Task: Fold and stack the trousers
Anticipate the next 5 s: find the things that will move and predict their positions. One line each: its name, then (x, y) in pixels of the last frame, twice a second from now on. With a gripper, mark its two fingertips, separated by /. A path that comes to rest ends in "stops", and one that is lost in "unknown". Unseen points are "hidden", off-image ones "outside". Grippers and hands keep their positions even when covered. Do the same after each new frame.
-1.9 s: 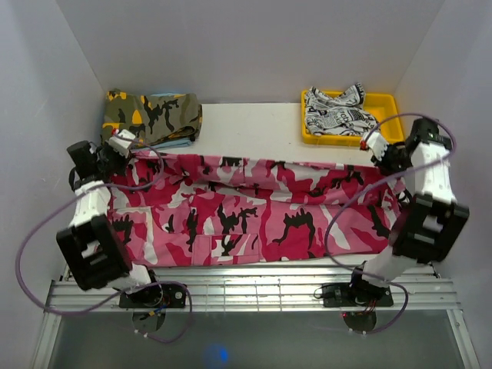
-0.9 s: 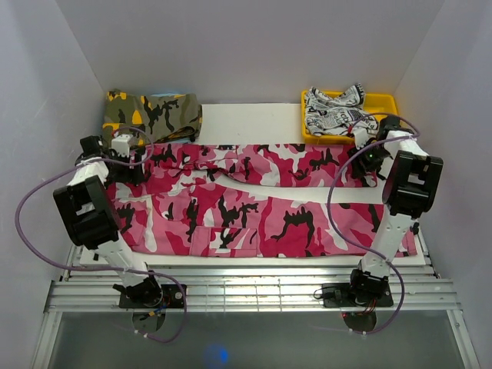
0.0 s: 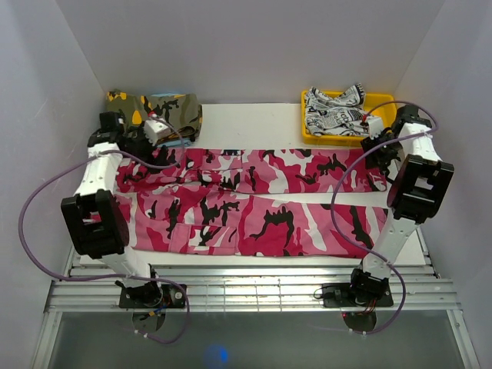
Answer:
robot's left gripper: (157, 149)/(169, 165) (194, 203)/(196, 206) (217, 199)/(222, 207) (173, 164)/(185, 171) (143, 179)/(152, 181) (132, 184)/(142, 186) (129, 183)/(142, 186) (126, 178)/(140, 183) (125, 173)/(139, 177) (129, 186)/(143, 189) (113, 145)/(131, 149)
robot's right gripper: (366, 169)/(374, 164) (345, 175)/(353, 171) (348, 180)/(357, 175) (351, 177)/(359, 172) (353, 200)/(359, 196) (363, 213)/(367, 209) (351, 203)/(353, 200) (355, 158)/(362, 152) (349, 185)/(355, 181) (359, 192)/(366, 186) (373, 160)/(390, 154)

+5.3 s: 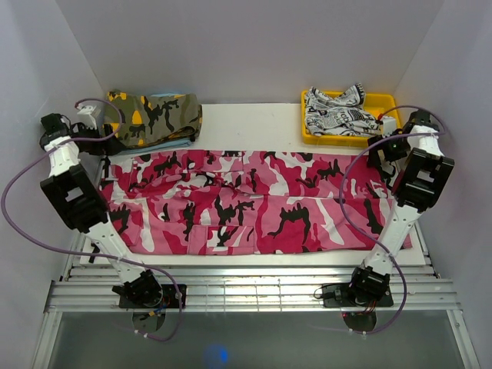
pink camouflage trousers: (252, 202) (252, 202) (252, 202) (252, 202) (252, 202) (252, 201) (252, 201) (252, 199) (247, 204) (246, 219) (245, 226)
robot's left gripper: (108, 145)/(125, 147) (102, 151)/(118, 150) (109, 154)/(122, 156) (118, 159)/(128, 162) (121, 162)/(129, 166) (119, 164)/(128, 172) (120, 163)/(126, 170) (117, 162)/(119, 164) (92, 161)/(95, 164) (83, 214)/(87, 215) (127, 244)/(129, 246)
robot's right gripper: (368, 166)/(384, 161) (367, 161)/(383, 155) (366, 160)/(377, 154) (362, 163)/(367, 159) (366, 157)/(367, 157) (371, 151)/(372, 151) (372, 150)/(372, 150) (387, 143)/(387, 143) (403, 152)/(403, 152) (412, 198)/(412, 197) (399, 228)/(399, 228)

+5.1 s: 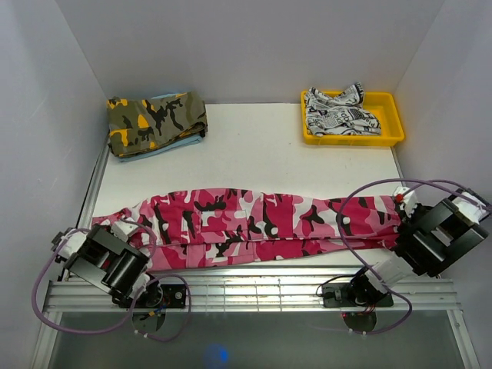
pink camouflage trousers: (244, 228) (246, 209) (248, 200) (247, 205) (248, 209) (248, 209) (248, 209) (248, 209) (248, 209) (248, 210) (249, 214)
robot's left gripper: (128, 243)/(130, 245) (122, 208)/(125, 210) (98, 154)/(100, 156) (109, 226)/(111, 228) (99, 217)/(111, 232) (89, 207)/(102, 222) (113, 212)/(127, 218) (114, 204)/(129, 208) (113, 204)/(129, 207) (110, 203)/(127, 205) (111, 210)/(127, 212)
robot's right gripper: (398, 229)/(398, 229) (393, 215)/(393, 215) (406, 172)/(406, 172) (398, 210)/(398, 210) (409, 199)/(421, 182) (317, 181)/(320, 162) (238, 210)/(237, 202) (224, 233)/(223, 223) (224, 225)/(224, 225) (220, 235)/(220, 235) (224, 244)/(224, 244)

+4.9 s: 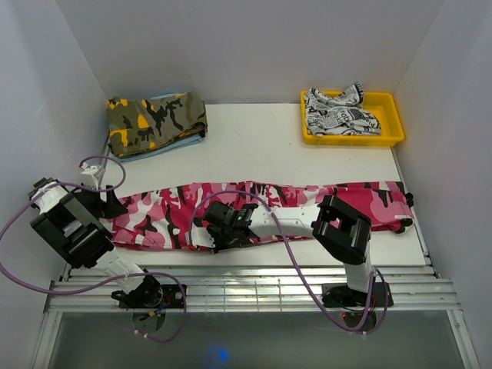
pink camouflage trousers: (249, 214) (248, 209) (248, 203) (248, 203) (243, 202) stops
robot's left gripper: (111, 206)/(127, 209) (93, 224)/(113, 222) (100, 205)/(122, 207) (122, 209)/(139, 211) (111, 207)/(128, 209) stops
robot's right gripper: (225, 245)/(225, 245) (224, 238)/(224, 229) (294, 177)/(303, 163) (392, 193)/(406, 189) (397, 208)/(408, 210) (385, 213)/(395, 218) (393, 202)/(393, 202) (395, 204)/(405, 209) (390, 213)/(391, 213) (386, 205)/(397, 211) (386, 192)/(386, 192)

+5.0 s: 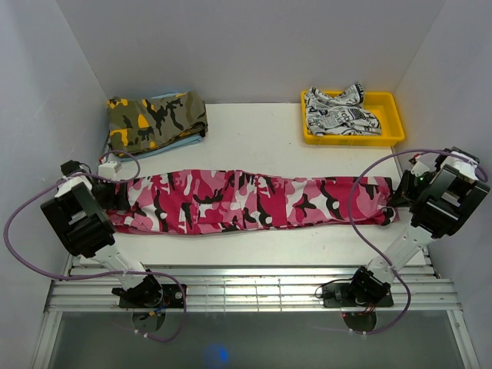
robot's right gripper: (387, 206)/(387, 206) (352, 140)/(352, 140) (390, 215)/(398, 214) (392, 189)/(404, 190) (383, 182)/(397, 182) (379, 183)/(388, 184) (375, 188)/(381, 190) (383, 188)/(391, 190) (378, 192)/(379, 192) (390, 170)/(390, 170) (379, 183)/(396, 189)

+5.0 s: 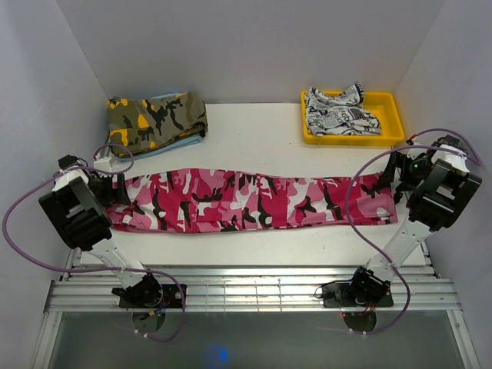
pink camouflage trousers: (244, 201) (244, 201) (244, 201) (244, 201) (248, 203) (248, 203) (249, 205) (251, 209) stops
robot's left gripper: (110, 205)/(129, 204) (110, 205)/(129, 204) (110, 205)/(130, 204) (114, 205)/(133, 207) (133, 172)/(149, 183) (205, 197)/(211, 217) (239, 212)/(238, 234) (237, 222)/(234, 246) (237, 219)/(236, 243) (240, 218)/(239, 242) (242, 218)/(240, 241)
robot's right gripper: (378, 183)/(396, 190) (381, 201)/(393, 204) (388, 206)/(388, 206) (387, 218)/(393, 220) (374, 178)/(394, 175) (274, 134)/(285, 128) (234, 136)/(242, 129) (222, 159)/(231, 157) (211, 179)/(220, 182) (205, 177)/(211, 180) (198, 184)/(204, 186)

